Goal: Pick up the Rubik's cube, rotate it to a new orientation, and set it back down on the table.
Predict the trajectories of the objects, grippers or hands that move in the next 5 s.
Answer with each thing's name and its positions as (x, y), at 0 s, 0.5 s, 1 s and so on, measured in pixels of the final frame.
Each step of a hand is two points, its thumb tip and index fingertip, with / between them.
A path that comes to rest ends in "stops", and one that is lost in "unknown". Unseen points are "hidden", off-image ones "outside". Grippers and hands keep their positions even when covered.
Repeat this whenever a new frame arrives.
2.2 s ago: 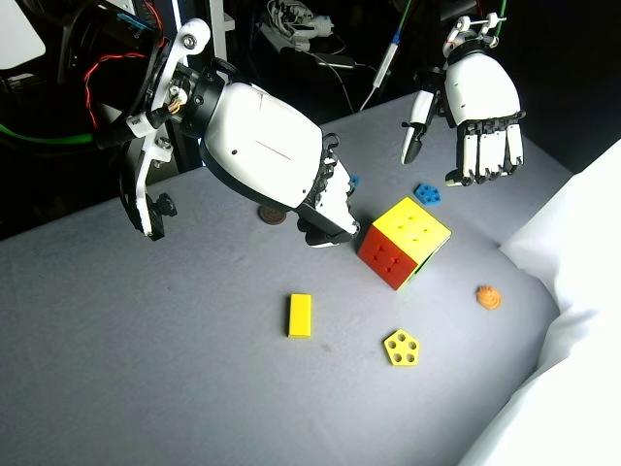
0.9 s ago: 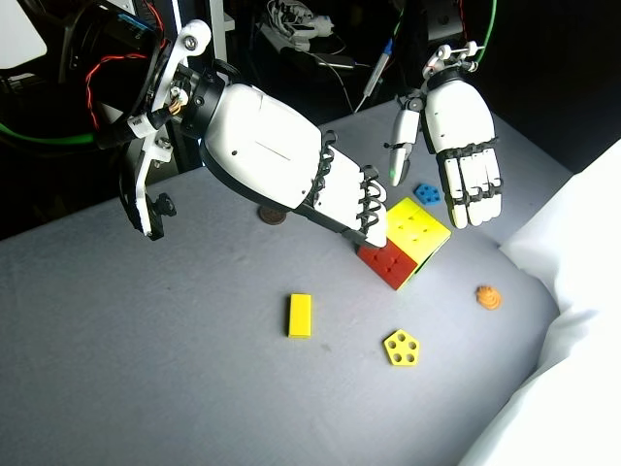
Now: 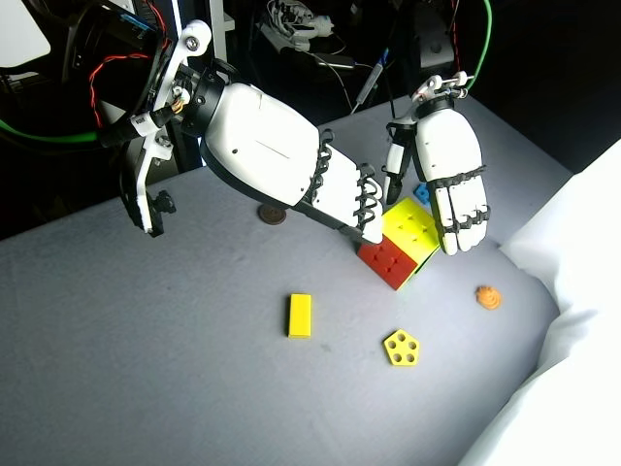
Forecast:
Rubik's cube: (404, 243) (404, 243) (404, 245) (404, 247) (404, 247) (404, 247) (405, 244) (414, 230) (413, 224) (409, 220) (406, 217)
left robot hand: (310, 182)/(377, 202) (310, 180)/(380, 200) (312, 178)/(385, 197) (312, 178)/(389, 196) (308, 181)/(392, 199) (304, 175)/(395, 189) (300, 168)/(398, 179) (297, 157)/(401, 168) (303, 160)/(399, 169) (312, 166)/(395, 172) (320, 172)/(392, 175)
right robot hand: (389, 203)/(450, 252) (390, 209)/(453, 258) (390, 211)/(453, 266) (389, 213)/(452, 273) (389, 213)/(451, 276) (392, 211)/(449, 275) (395, 206)/(450, 272) (400, 192)/(461, 258) (397, 186)/(462, 253) (391, 182)/(459, 250) (386, 178)/(456, 248)

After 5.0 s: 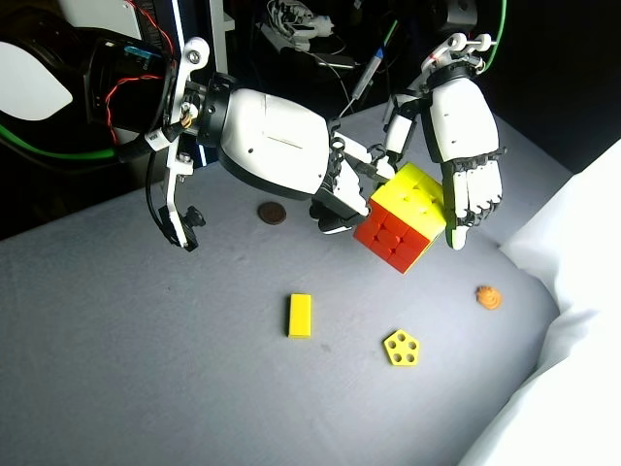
Rubik's cube: (406, 217) (406, 217) (406, 217) (408, 216) (411, 216) (413, 216) (417, 215) (423, 215) (425, 215) (418, 216) (410, 217)
left robot hand: (320, 172)/(392, 175) (325, 177)/(392, 183) (329, 182)/(394, 190) (327, 183)/(389, 193) (325, 184)/(383, 197) (325, 187)/(379, 201) (326, 191)/(376, 206) (330, 195)/(379, 208) (331, 195)/(381, 208) (336, 174)/(392, 190) (341, 153)/(402, 172)
right robot hand: (386, 178)/(456, 248) (385, 179)/(457, 248) (384, 182)/(458, 248) (383, 185)/(461, 248) (384, 188)/(464, 248) (387, 189)/(468, 247) (390, 190)/(472, 246) (396, 190)/(479, 245) (399, 190)/(481, 245) (396, 186)/(472, 246) (393, 182)/(462, 247)

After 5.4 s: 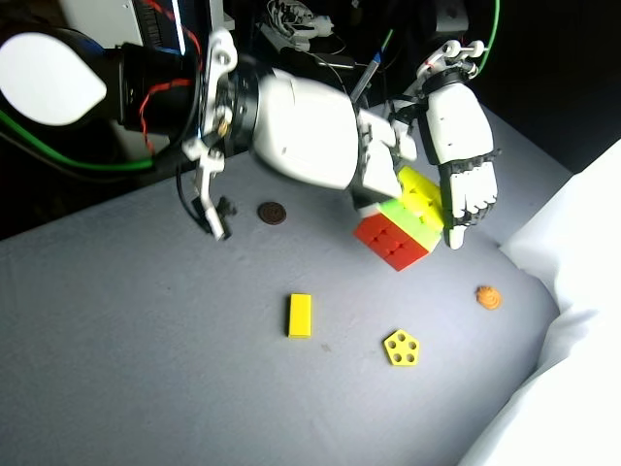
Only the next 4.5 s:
Rubik's cube: (404, 217) (394, 225) (387, 226) (383, 228) (382, 231) stops
left robot hand: (345, 136)/(410, 157) (356, 160)/(428, 195) (355, 148)/(431, 181) (352, 145)/(427, 175) (348, 151)/(423, 180) (347, 151)/(421, 180) (346, 152)/(414, 180) (344, 153)/(402, 181) (342, 154)/(389, 181) (340, 155)/(376, 182)
right robot hand: (390, 179)/(454, 248) (380, 187)/(443, 251) (374, 190)/(432, 250) (370, 193)/(426, 250) (368, 195)/(423, 251) (367, 195)/(424, 250) (369, 188)/(437, 247) (364, 175)/(425, 229) (357, 160)/(408, 207) (349, 146)/(390, 184)

